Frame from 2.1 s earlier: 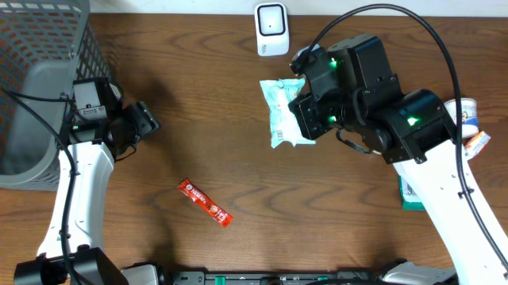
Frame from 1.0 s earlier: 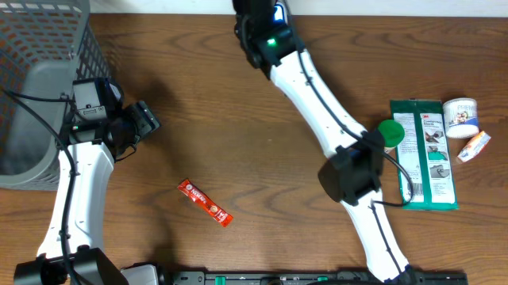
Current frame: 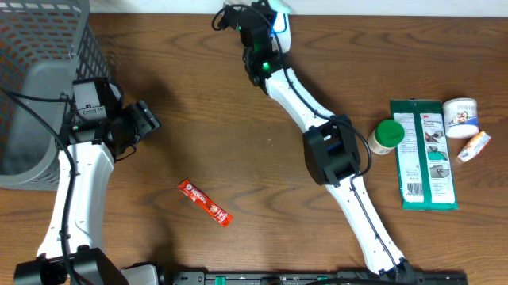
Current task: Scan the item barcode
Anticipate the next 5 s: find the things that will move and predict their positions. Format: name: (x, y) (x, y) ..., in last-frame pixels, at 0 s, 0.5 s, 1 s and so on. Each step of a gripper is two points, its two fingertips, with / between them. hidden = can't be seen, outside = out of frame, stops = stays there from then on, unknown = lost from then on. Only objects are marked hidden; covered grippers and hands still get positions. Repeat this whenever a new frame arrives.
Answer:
pale mint plastic packet: (275, 4) (275, 8) (276, 4) (318, 19) (402, 73) (444, 136) (456, 147) stops
white tub with blue label: (460, 117) (460, 117) (460, 117) (460, 117) hidden (473, 111) (492, 101) hidden hidden hidden hidden
small orange and white pack: (474, 146) (474, 146) (474, 146) (474, 146) hidden (474, 146) hidden (494, 156) stops
robot's right gripper: (266, 1)/(266, 1) (265, 5)/(265, 5) outside outside (441, 70)/(441, 70) (420, 120)/(459, 129) (388, 97)/(404, 104) (286, 111)/(300, 107) (205, 181)/(213, 171) (190, 203)/(197, 191) (192, 209)/(198, 197)

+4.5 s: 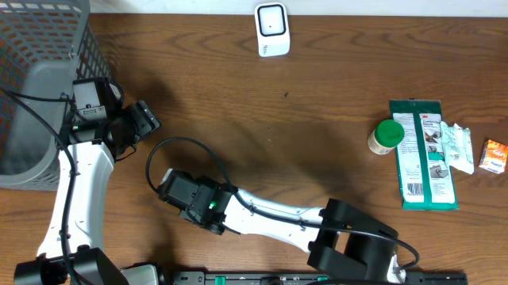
red coffee stick sachet: hidden hidden hidden (224, 177) (228, 177) (237, 164) (242, 161) (240, 167) (236, 171) (231, 171) (226, 171)
robot's left gripper: (130, 118)/(155, 102) (130, 118)/(155, 102) (130, 118)/(155, 102) (130, 118)/(155, 102) (129, 115)/(155, 99) (143, 113)/(154, 106) (196, 124)/(198, 123) (219, 136)/(229, 130) (222, 139)/(234, 135) (225, 141)/(237, 137) (228, 142)/(232, 141)
robot's right gripper: (190, 203)/(197, 191) (192, 209)/(198, 197) (196, 188)/(196, 188) (212, 174)/(212, 174) (215, 183)/(222, 177) (220, 167)/(231, 159) (218, 168)/(237, 157) (221, 166)/(238, 156) (219, 166)/(234, 156) (238, 162)/(243, 162) (232, 170)/(234, 169)

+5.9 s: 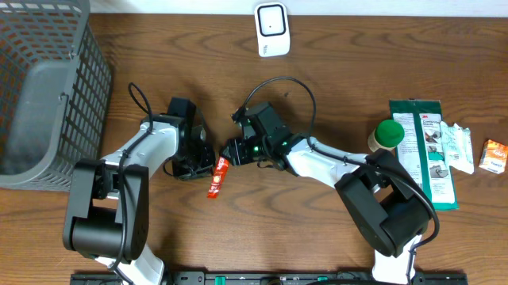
red coffee stick sachet: (220, 172) (228, 169) (236, 167) (228, 167) (202, 169) hidden (205, 149) (209, 148) (213, 147) (216, 152) (217, 153)
robot's left gripper: (214, 163)/(216, 163) (218, 157)/(226, 155) (219, 143)/(235, 139) (215, 148)/(230, 143) (203, 138)/(204, 138) (173, 135)/(174, 135) (211, 134)/(213, 134) (209, 119)/(211, 119) (216, 124)/(235, 125) (175, 111)/(200, 104) (143, 126)/(168, 112)
robot's right gripper: (220, 154)/(232, 151) (244, 142)/(256, 141) (282, 137)/(296, 138) (279, 143)/(293, 142) (279, 143)/(293, 142) (279, 143)/(294, 141) (279, 143)/(294, 141) (279, 142)/(294, 141) (279, 142)/(294, 141) (266, 149)/(284, 146) (213, 136)/(230, 127)

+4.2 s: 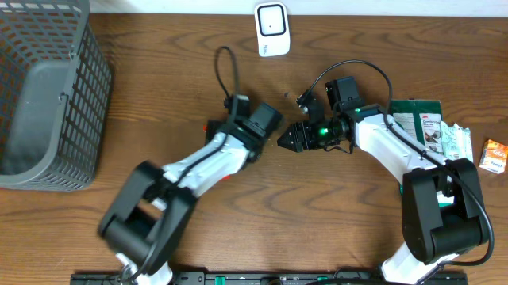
red coffee stick sachet: (216, 152) (216, 152) (217, 153) (221, 150) (240, 138) (267, 124) (285, 74) (295, 30) (279, 12) (260, 16) hidden
robot's left gripper: (218, 122)/(241, 124) (146, 121)/(170, 108) (143, 126)/(168, 112) stops
robot's right gripper: (279, 143)/(294, 141) (238, 120)/(256, 114) (208, 146)/(225, 136) (212, 148)/(218, 145) (236, 132)/(236, 132) (254, 128)/(254, 128) (254, 82)/(254, 82) outside outside (263, 4)/(263, 4) outside

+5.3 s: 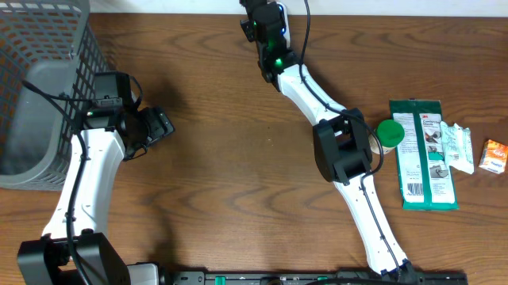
red coffee stick sachet: hidden hidden hidden (443, 81) (428, 119) (417, 145) stops
small jar with green lid: (386, 136) (386, 136) (386, 136) (386, 136) (382, 139) (378, 142) stops
robot's right gripper: (260, 1)/(260, 1) (260, 1)/(260, 1) outside (408, 7)/(408, 7) (425, 109)/(426, 110) (399, 128)/(439, 133) (410, 100)/(452, 106) (411, 100)/(453, 106) (473, 111)/outside (451, 234)/outside (428, 177)/(494, 180)

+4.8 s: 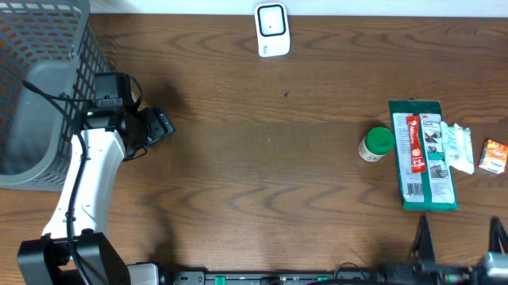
robot's left gripper: (141, 128)/(170, 112) (141, 128)/(170, 112) (141, 128)/(170, 112) (141, 128)/(170, 112) (141, 128)/(170, 112) (104, 115)/(141, 98) (60, 186)/(109, 179) (75, 184)/(121, 179) (83, 157)/(127, 162) (119, 155)/(153, 150) (124, 159)/(158, 153)
robot's right gripper: (427, 215)/(491, 219) (401, 150)/(458, 152) (367, 163)/(411, 161) stops

